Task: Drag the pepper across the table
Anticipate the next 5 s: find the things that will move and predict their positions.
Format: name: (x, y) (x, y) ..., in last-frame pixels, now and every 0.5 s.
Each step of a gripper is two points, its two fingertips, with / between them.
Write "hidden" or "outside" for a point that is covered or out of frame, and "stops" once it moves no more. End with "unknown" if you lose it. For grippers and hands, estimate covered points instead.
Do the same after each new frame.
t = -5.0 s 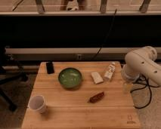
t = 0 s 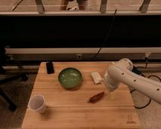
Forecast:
robot's right gripper: (110, 99)/(100, 83) (108, 100)/(97, 85) (107, 100)/(96, 85) (105, 101)/(95, 86) (104, 101)/(95, 86) (103, 101)/(94, 86) (102, 102)/(93, 87) (101, 102)/(92, 87) stops

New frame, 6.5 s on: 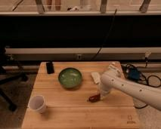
robot's right gripper: (99, 97)/(99, 96) (99, 97)/(99, 96) (99, 96)/(98, 96) (99, 96)/(98, 95) (99, 96)/(98, 95) (98, 96)/(98, 95) (98, 95)/(98, 94) (98, 95)/(98, 94) (99, 95)/(98, 94) stops

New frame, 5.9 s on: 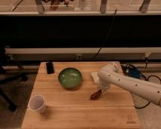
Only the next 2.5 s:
red pepper: (97, 95) (97, 95) (98, 94) (99, 94) (100, 94) (101, 94)
robot's right gripper: (100, 93)/(99, 92) (100, 93)/(99, 92) (101, 92)/(100, 92) (102, 92)/(101, 91) (103, 92)/(102, 91) (104, 91)/(103, 91)

